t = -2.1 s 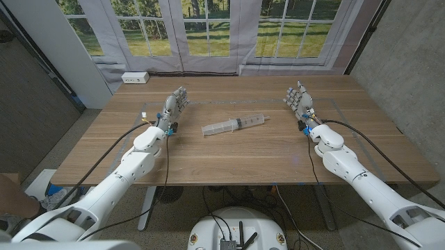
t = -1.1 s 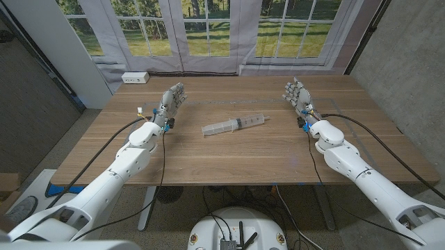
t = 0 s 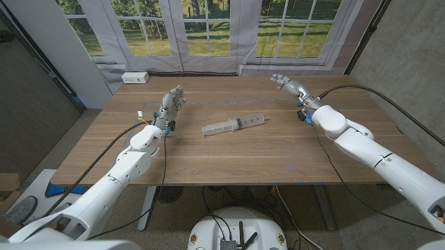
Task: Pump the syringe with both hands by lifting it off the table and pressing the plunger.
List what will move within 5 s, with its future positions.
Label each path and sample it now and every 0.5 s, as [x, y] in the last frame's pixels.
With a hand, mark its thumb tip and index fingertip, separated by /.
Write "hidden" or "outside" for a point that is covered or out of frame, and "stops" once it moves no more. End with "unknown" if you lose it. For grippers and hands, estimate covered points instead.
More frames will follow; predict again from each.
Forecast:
left robot hand: [172, 92]/[181, 86] [172, 94]/[180, 88] [171, 94]/[179, 88] [172, 94]/[181, 88] [174, 94]/[181, 89] [174, 94]/[182, 89] [175, 95]/[183, 90] [176, 96]/[183, 91] [178, 98]/[185, 93] [179, 100]/[187, 96] [179, 101]/[187, 97]
right robot hand: [271, 78]/[273, 75] [260, 85]/[264, 75] [254, 93]/[258, 78] [252, 101]/[254, 82] [249, 105]/[248, 85] [247, 111]/[244, 90] [245, 118]/[241, 96] [245, 123]/[239, 102] [244, 125]/[239, 107] [246, 127]/[239, 111] [246, 128]/[241, 112]

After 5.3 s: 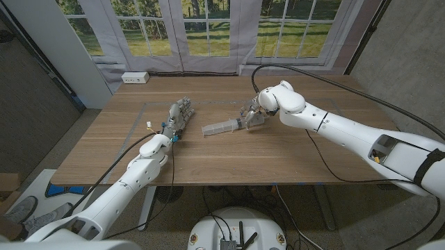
large clear plastic syringe: [235, 125] [235, 125] [235, 125] [235, 124] [236, 122] [236, 119] [236, 116] [237, 111] [238, 107] [242, 104] [243, 99]
left robot hand: [179, 102]/[187, 98] [179, 103]/[187, 99] [179, 102]/[187, 98] [180, 102]/[188, 97] [181, 102]/[189, 98] [183, 102]/[191, 97] [183, 101]/[191, 97] [185, 101]/[193, 97] [186, 99]/[194, 96] [188, 97]/[196, 94] [191, 93]/[198, 89]
right robot hand: [247, 128]/[241, 113] [248, 127]/[243, 115] [250, 126]/[245, 115] [251, 126]/[247, 115] [252, 125]/[248, 114] [251, 122]/[249, 110] [251, 119]/[249, 108] [252, 115]/[250, 103] [254, 110]/[252, 100] [257, 108]/[256, 97] [258, 104]/[257, 93]

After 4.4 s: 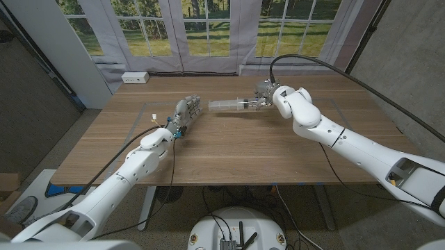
large clear plastic syringe: [241, 105] [242, 100] [243, 95] [243, 92] [245, 87] [251, 87] [253, 91] [254, 93] [253, 92] stops
left robot hand: [188, 98]/[195, 95] [190, 94]/[198, 90] [193, 91]/[199, 88] [196, 89]/[201, 87] [201, 83]/[202, 81] [204, 76]/[200, 73] [205, 73]/[202, 69] [208, 69]/[204, 64] [210, 62]/[206, 57] [213, 59]/[210, 52] [217, 59]/[213, 54]
right robot hand: [257, 108]/[255, 98] [258, 105]/[257, 94] [259, 101]/[258, 90] [259, 99]/[259, 88] [259, 98]/[262, 87] [265, 99]/[268, 89] [266, 105]/[269, 95] [266, 108]/[269, 99] [264, 108]/[267, 99] stops

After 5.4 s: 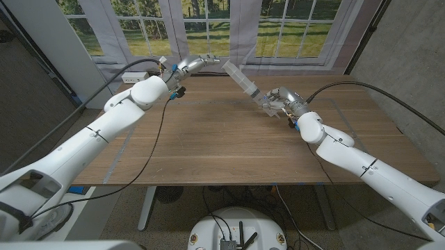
left robot hand: [220, 61]/[215, 57] [222, 62]/[218, 58] [224, 61]/[221, 57] [225, 62]/[223, 57] [226, 62]/[224, 57] [228, 63]/[225, 58] [229, 64]/[227, 58] [231, 65]/[229, 59] [232, 65]/[231, 60] stops
right robot hand: [263, 106]/[266, 96] [263, 104]/[266, 94] [263, 103]/[266, 92] [262, 101]/[266, 91] [263, 100]/[266, 91] [263, 99]/[266, 90] [262, 98]/[266, 89] [261, 98]/[265, 88] [260, 97]/[264, 87] [258, 97]/[261, 87] [257, 97]/[260, 87]

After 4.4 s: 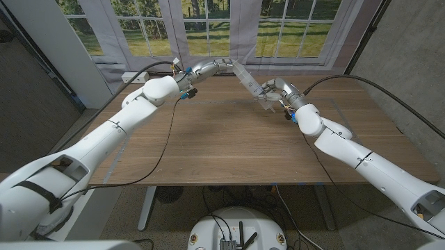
left robot hand: [233, 66]/[232, 60] [233, 67]/[232, 61] [234, 67]/[232, 62] [235, 69]/[234, 63] [238, 71]/[237, 66] [239, 72]/[238, 67] [240, 73]/[238, 68] [239, 73]/[238, 68] [237, 72]/[236, 66] [235, 70]/[234, 65] [225, 68]/[226, 64]

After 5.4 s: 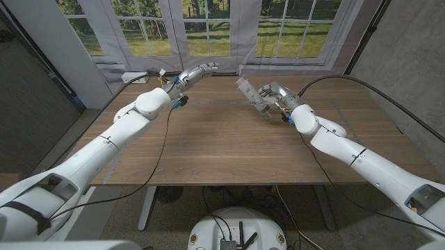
large clear plastic syringe: [253, 96] [252, 97] [251, 99] [248, 101] [244, 103] [241, 105] [238, 108] [236, 112] [235, 115] [236, 117] [236, 119]
left robot hand: [217, 68]/[218, 65] [204, 70]/[205, 66] [193, 78]/[196, 74] [188, 85]/[191, 81] [184, 88]/[188, 84] [179, 91]/[185, 86] [177, 93]/[183, 87] [177, 93]/[184, 87] stops
right robot hand: [255, 102]/[259, 92] [255, 103]/[258, 92] [253, 105]/[256, 94] [250, 107]/[253, 95] [246, 109]/[249, 96] [242, 112]/[245, 98] [239, 114]/[242, 101] [238, 118]/[240, 104] [238, 121]/[239, 107] [240, 123]/[240, 110] [241, 125]/[240, 111]

